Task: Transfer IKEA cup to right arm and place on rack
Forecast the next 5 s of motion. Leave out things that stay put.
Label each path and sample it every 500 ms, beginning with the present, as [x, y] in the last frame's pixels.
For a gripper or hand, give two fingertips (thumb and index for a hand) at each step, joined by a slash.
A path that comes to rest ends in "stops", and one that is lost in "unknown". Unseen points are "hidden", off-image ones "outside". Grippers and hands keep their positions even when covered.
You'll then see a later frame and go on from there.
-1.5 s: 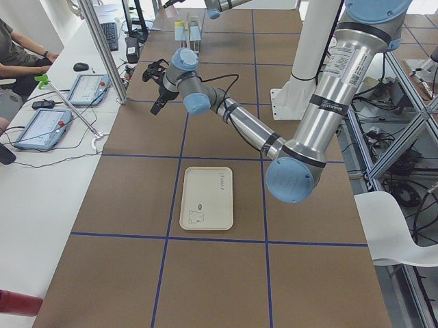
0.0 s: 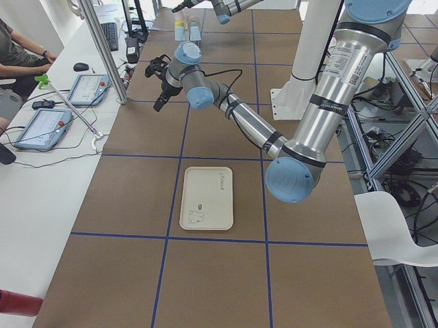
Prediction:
human hand on the left: [49, 64]/[53, 66] [49, 64]/[53, 66] [49, 64]/[53, 66] [49, 64]/[53, 66] [49, 64]/[53, 66] [49, 64]/[53, 66] [49, 63]/[53, 65] [48, 63]/[53, 65] [47, 64]/[51, 65] [39, 61]/[42, 63] [34, 59]/[38, 62]
robot's left gripper: [157, 110]/[168, 97] [157, 110]/[168, 97] [156, 111]/[167, 97] [145, 118]/[159, 106] [133, 141]/[150, 130] [130, 166]/[149, 152] [137, 176]/[155, 160] [147, 195]/[163, 177] [155, 213]/[169, 193] [172, 221]/[186, 201] [172, 217]/[185, 197]
robot's right gripper: [174, 12]/[178, 9] [174, 14]/[179, 11] [174, 15]/[180, 10] [178, 15]/[181, 9] [191, 4]/outside [204, 4]/outside outside outside outside [217, 2]/outside [217, 6]/outside

